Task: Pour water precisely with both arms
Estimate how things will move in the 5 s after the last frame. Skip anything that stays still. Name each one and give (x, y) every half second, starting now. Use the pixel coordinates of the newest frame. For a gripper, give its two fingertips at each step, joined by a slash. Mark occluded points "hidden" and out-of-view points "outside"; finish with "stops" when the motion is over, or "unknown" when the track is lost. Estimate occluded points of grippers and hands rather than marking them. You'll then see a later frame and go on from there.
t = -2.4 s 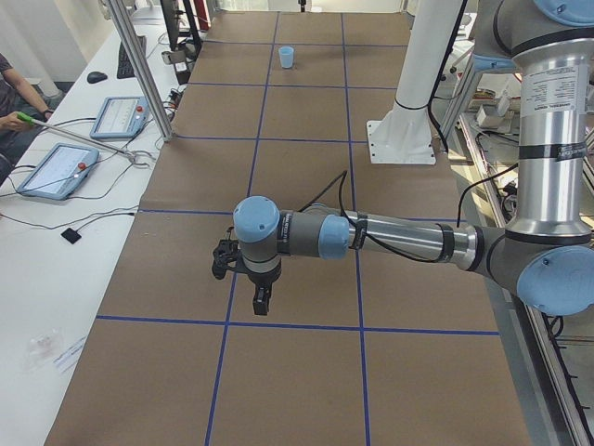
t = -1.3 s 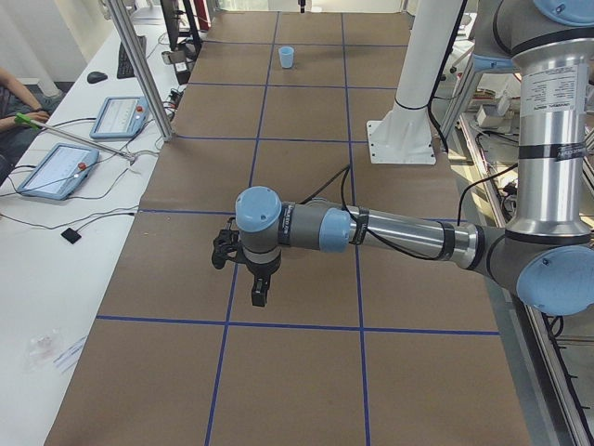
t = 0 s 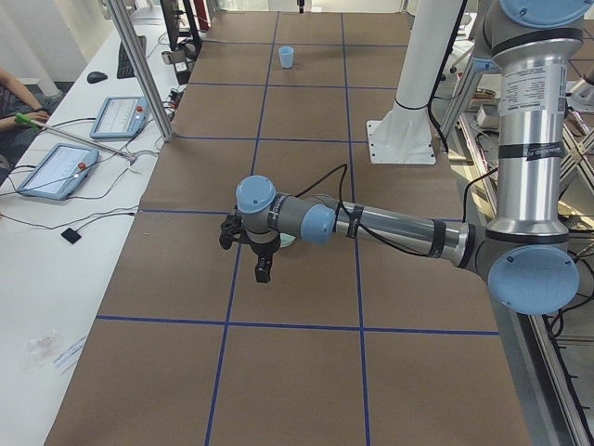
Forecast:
pale green bowl: (283, 233) (283, 233) (283, 233) (283, 233) (283, 233) hidden hidden hidden (297, 134) stops
robot's left gripper: (266, 280)/(272, 252) (272, 256)/(276, 231) (271, 254)/(275, 231) (276, 255)/(280, 233) (280, 252)/(282, 241) (284, 233)/(284, 233) (280, 182)/(280, 181) (293, 147)/(293, 146) (297, 140)/(297, 139) stops

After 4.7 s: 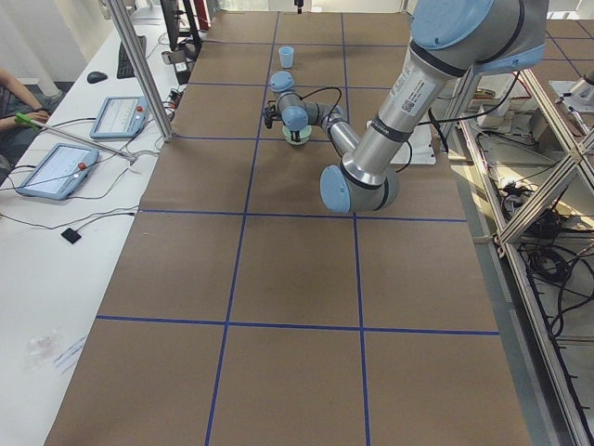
robot's left gripper: (298, 141)/(298, 141) (298, 142)/(298, 141) (297, 144)/(297, 131) (290, 141)/(289, 124) (288, 146)/(287, 128) stops
robot's right gripper: (300, 13)/(297, 6) (300, 14)/(297, 6) (300, 14)/(297, 6) (300, 16)/(296, 9) (297, 33)/(290, 27) (299, 49)/(291, 43) (303, 53)/(294, 48) (301, 55)/(294, 49) (299, 57)/(293, 51) (296, 60)/(290, 53) (295, 63)/(288, 55)

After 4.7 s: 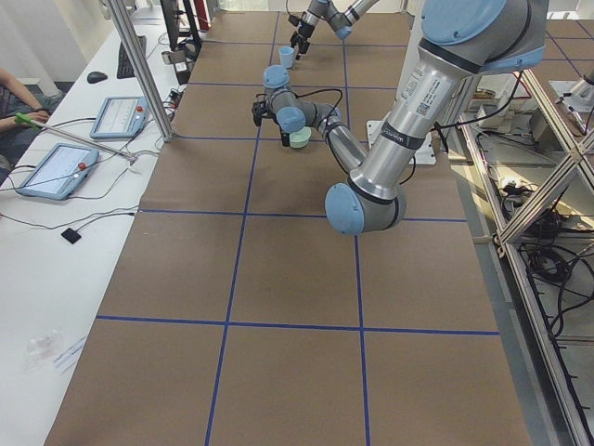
light blue cup: (286, 57) (287, 57) (286, 57) (285, 57) (285, 57) (284, 57) (284, 57) (282, 60) (279, 65) (275, 71) (286, 86)
robot's left gripper: (287, 146)/(286, 128) (287, 146)/(286, 128) (287, 145)/(286, 127) (287, 145)/(286, 127) (287, 145)/(286, 127) (287, 145)/(286, 127) (287, 145)/(286, 127) (287, 143)/(286, 125) (284, 140)/(283, 122) (268, 150)/(267, 131) (246, 180)/(248, 160)
robot's right gripper: (296, 62)/(290, 54) (293, 64)/(287, 56) (291, 64)/(285, 56) (290, 62)/(284, 54) (289, 61)/(282, 53) (288, 61)/(281, 53) (287, 61)/(281, 53) (284, 61)/(279, 55) (274, 62)/(269, 56) (276, 76)/(270, 68) (297, 98)/(289, 89)

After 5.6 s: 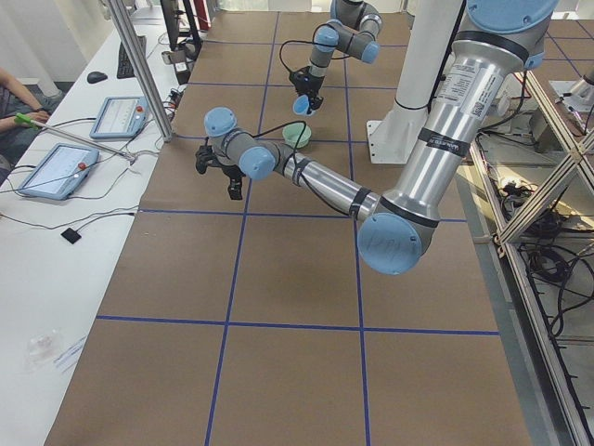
light blue cup: (302, 105) (302, 112) (301, 112) (299, 112) (298, 111) (299, 107) (300, 102) (294, 89) (283, 71) (274, 54) (282, 55)
robot's left gripper: (240, 199)/(243, 177) (240, 200)/(243, 178) (240, 201)/(243, 180) (241, 202)/(244, 180) (241, 203)/(244, 181) (241, 203)/(245, 182) (242, 204)/(245, 183) (238, 203)/(240, 181) (234, 204)/(236, 181) (228, 214)/(231, 189) (227, 219)/(231, 194)
robot's right gripper: (308, 114)/(299, 104) (310, 119)/(300, 110) (310, 119)/(299, 110) (308, 117)/(297, 108) (307, 114)/(295, 106) (306, 113)/(294, 104) (306, 112)/(296, 101) (300, 104)/(294, 93) (280, 76)/(276, 67) (275, 57)/(273, 50) (284, 46)/(281, 41)

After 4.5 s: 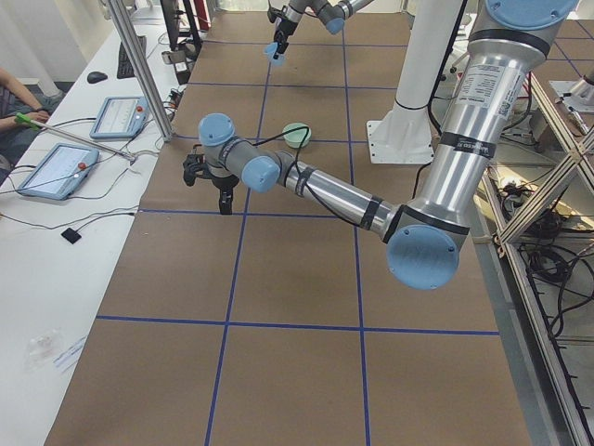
light blue cup: (274, 54) (281, 55) (288, 56) (296, 58) (297, 57) (298, 56) stops
robot's left gripper: (229, 213)/(232, 188) (227, 219)/(231, 194) (227, 219)/(231, 194) (227, 220)/(231, 194) (227, 220)/(231, 195) (227, 220)/(231, 195) (227, 220)/(230, 194) (227, 220)/(230, 195) (227, 218)/(231, 193) (255, 186)/(257, 163) (292, 160)/(291, 141)
robot's right gripper: (275, 59)/(273, 52) (283, 46)/(280, 41) (292, 49)/(288, 44) (298, 60)/(293, 55) (300, 59)/(294, 54) (301, 59)/(295, 54) (304, 58)/(296, 51) (308, 54)/(301, 47) (316, 49)/(308, 43) (319, 44)/(311, 38) (309, 36)/(302, 29)

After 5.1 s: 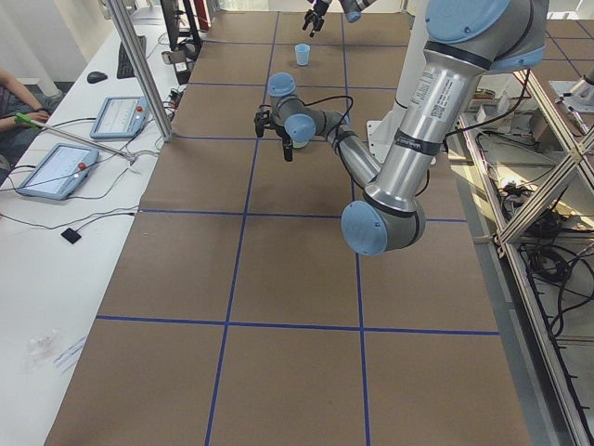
pale green bowl: (297, 136) (297, 136) (297, 136) (298, 136) (293, 145) (285, 158) (287, 195) (291, 232) (290, 247) (290, 253) (290, 259)
robot's left gripper: (297, 156)/(297, 138) (300, 148)/(300, 133) (299, 147)/(299, 138) (299, 145)/(299, 142) (292, 137)/(292, 136) (283, 155)/(283, 154) (281, 213)/(281, 212) (286, 246)/(286, 245) (284, 263)/(284, 262) (284, 270)/(284, 270) (284, 274)/(285, 267)
robot's right gripper: (304, 34)/(298, 27) (293, 28)/(288, 21) (291, 26)/(286, 19) (291, 26)/(286, 19) (289, 25)/(284, 18) (283, 22)/(280, 15) (275, 18)/(272, 10) (275, 14)/(271, 7) stops

